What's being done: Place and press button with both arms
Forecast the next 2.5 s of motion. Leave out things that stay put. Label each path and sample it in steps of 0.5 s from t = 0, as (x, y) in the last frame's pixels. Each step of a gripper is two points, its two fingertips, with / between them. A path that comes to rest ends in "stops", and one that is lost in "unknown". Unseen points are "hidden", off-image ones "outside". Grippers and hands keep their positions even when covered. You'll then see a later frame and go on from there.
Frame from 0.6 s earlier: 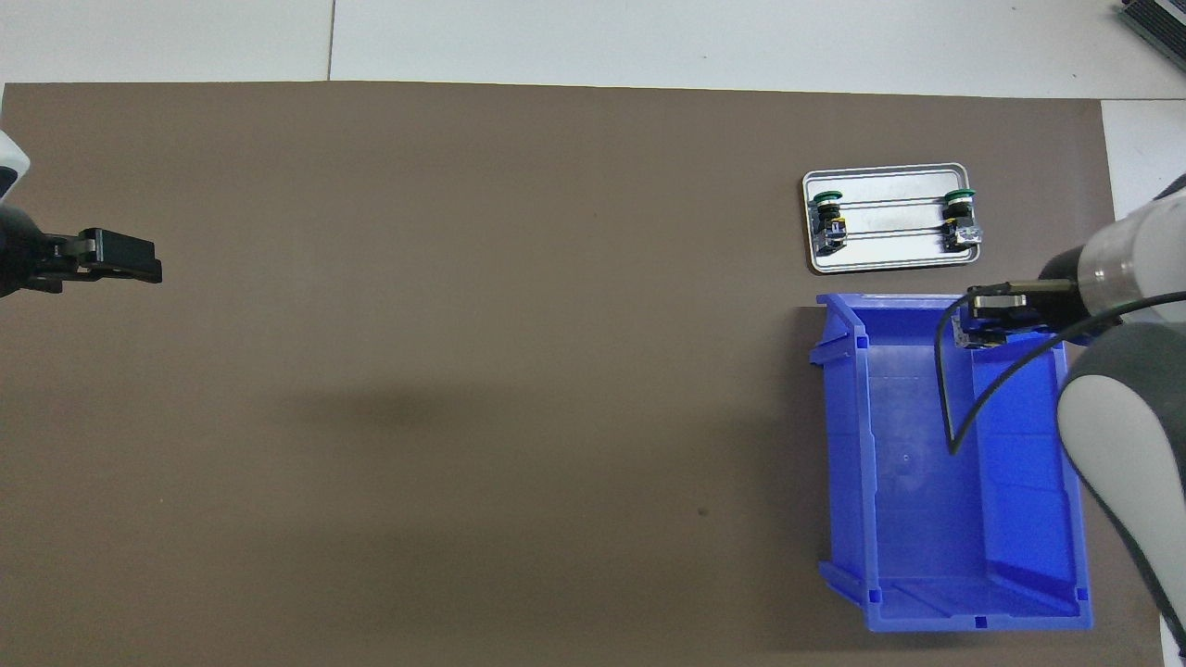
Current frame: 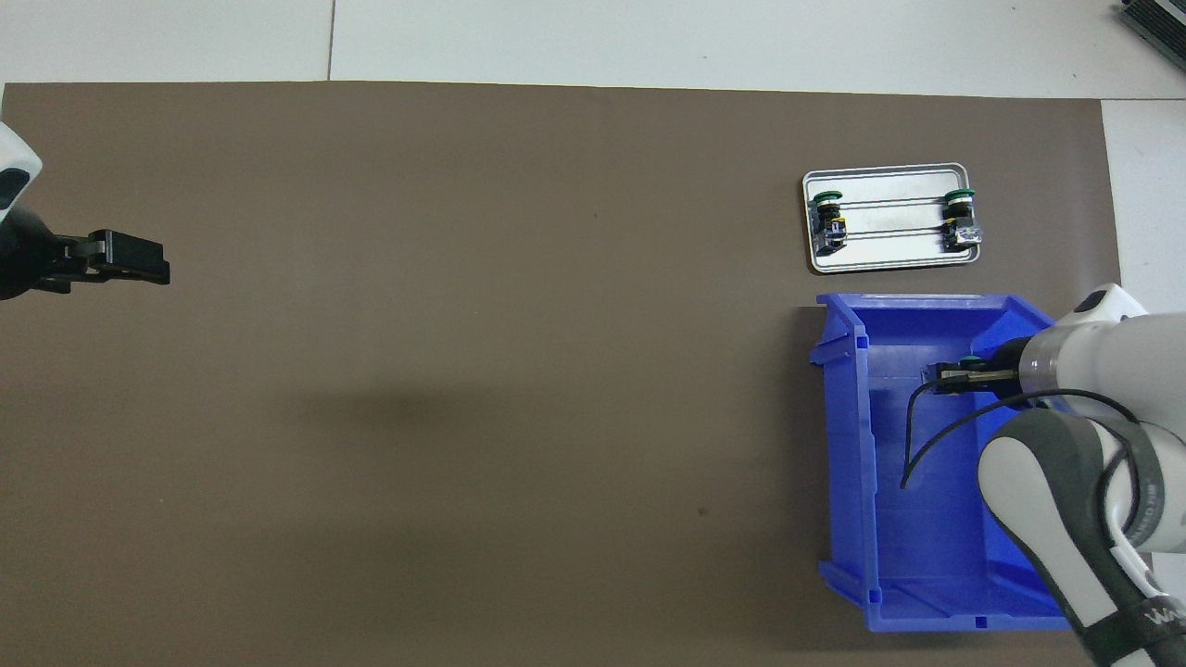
green push button: (951, 378) (934, 381) (917, 385) (906, 387) stops
robot's left gripper: (157, 270)/(62, 279) (164, 272)/(68, 279) (166, 273)/(70, 280) (161, 273)/(65, 280) (140, 266)/(39, 274) (120, 254)/(13, 262)
robot's right gripper: (964, 375)/(938, 375) (933, 386)/(909, 386) (956, 383)/(894, 381) (1026, 329)/(949, 327) (1113, 319)/(1014, 306) outside/(1074, 311)

